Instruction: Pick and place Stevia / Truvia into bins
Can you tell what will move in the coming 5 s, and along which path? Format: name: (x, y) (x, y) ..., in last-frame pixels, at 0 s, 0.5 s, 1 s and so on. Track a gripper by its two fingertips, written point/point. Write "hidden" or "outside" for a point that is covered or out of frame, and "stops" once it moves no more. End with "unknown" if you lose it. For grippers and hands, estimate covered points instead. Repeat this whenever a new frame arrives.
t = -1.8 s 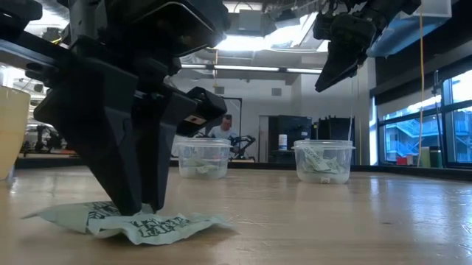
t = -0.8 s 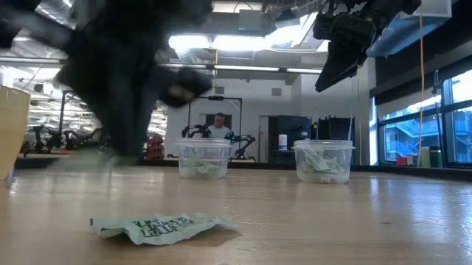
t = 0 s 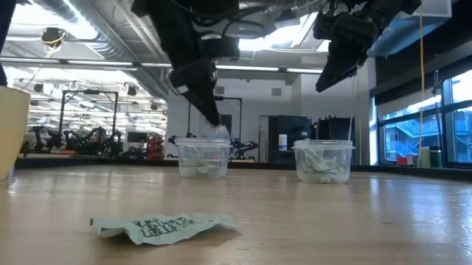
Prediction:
pale green sweetener packet: (214, 135) (211, 144) (209, 154) (206, 163) (206, 163) (206, 163) hidden hidden (206, 163) stops
pale green sweetener packet: (163, 228) (163, 228) (163, 228) (163, 228) (163, 228) (163, 228) (163, 229) (165, 224) (161, 178) (211, 100) (201, 136)
robot's left gripper: (215, 122)/(215, 122) (208, 137)/(208, 137) (209, 137)/(209, 139) (223, 93)/(221, 90) (231, 67)/(221, 53) (253, 137)/(234, 131) (217, 208)/(191, 218) (204, 215)/(196, 218) (184, 147)/(184, 147) (217, 89)/(217, 89) (200, 128)/(200, 128)
robot's right gripper: (318, 88)/(318, 91) (319, 89)/(319, 92) (316, 66)/(316, 70) (343, 53)/(341, 59) (348, 62)/(345, 68) (348, 65)/(346, 71) (349, 67)/(347, 73) (349, 67)/(347, 73) (351, 71)/(349, 77) stops

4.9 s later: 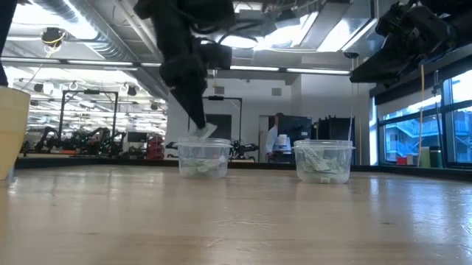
pale green sweetener packet: (201, 134) (202, 143) (204, 149) (207, 154) (211, 160) stops
robot's left gripper: (201, 125)/(201, 125) (205, 136)/(205, 136) (205, 137)/(205, 137) (205, 113)/(205, 112) (192, 46)/(190, 40) (160, 21)/(157, 13) (123, 14)/(119, 4) (127, 51)/(125, 45) (132, 69)/(131, 63) (133, 76)/(132, 70) (133, 79)/(132, 75)
robot's right gripper: (353, 75)/(350, 80) (352, 74)/(350, 79) (352, 74)/(350, 79) (352, 74)/(350, 79) (348, 69)/(347, 73) (359, 48)/(358, 53) (367, 44)/(366, 50) (367, 58)/(365, 63) (363, 66)/(361, 71) (362, 67)/(361, 72) (359, 76)/(359, 81)

